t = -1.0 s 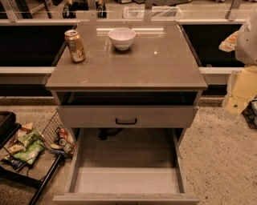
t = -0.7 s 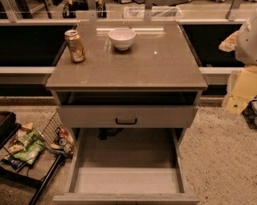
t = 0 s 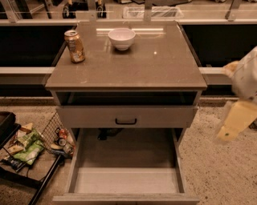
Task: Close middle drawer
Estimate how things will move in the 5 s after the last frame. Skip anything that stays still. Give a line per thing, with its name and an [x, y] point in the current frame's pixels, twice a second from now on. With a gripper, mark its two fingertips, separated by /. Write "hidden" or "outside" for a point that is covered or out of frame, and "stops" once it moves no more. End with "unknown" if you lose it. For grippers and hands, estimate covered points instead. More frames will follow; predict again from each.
grey drawer with black handle: [126, 167] [126, 167] [126, 167] [126, 167] [126, 167] [126, 167] [126, 167] [126, 167] [126, 167] [126, 165] [126, 159]
robot gripper: [223, 70]/[220, 140] [214, 101]/[205, 167] outside outside outside outside outside outside outside outside outside

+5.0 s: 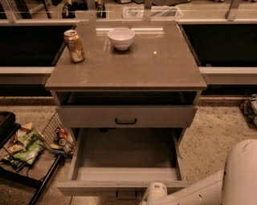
grey drawer with black handle: [126, 159] [126, 157] [126, 153] [126, 151] [126, 147] [127, 145] [127, 140] [127, 136] [127, 133] stops
robot gripper: outside outside outside [141, 183]/[135, 203] [141, 177]/[134, 199] [140, 171]/[134, 192] [141, 161]/[135, 179] [143, 153]/[137, 169] [143, 149]/[137, 165] [148, 161]/[142, 181] [160, 176]/[152, 200]

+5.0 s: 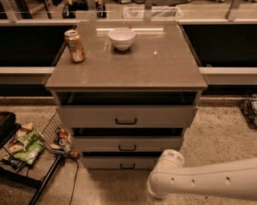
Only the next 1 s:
robot gripper: [160, 176]/[152, 200] [185, 164]/[179, 188] [202, 132]/[198, 157]

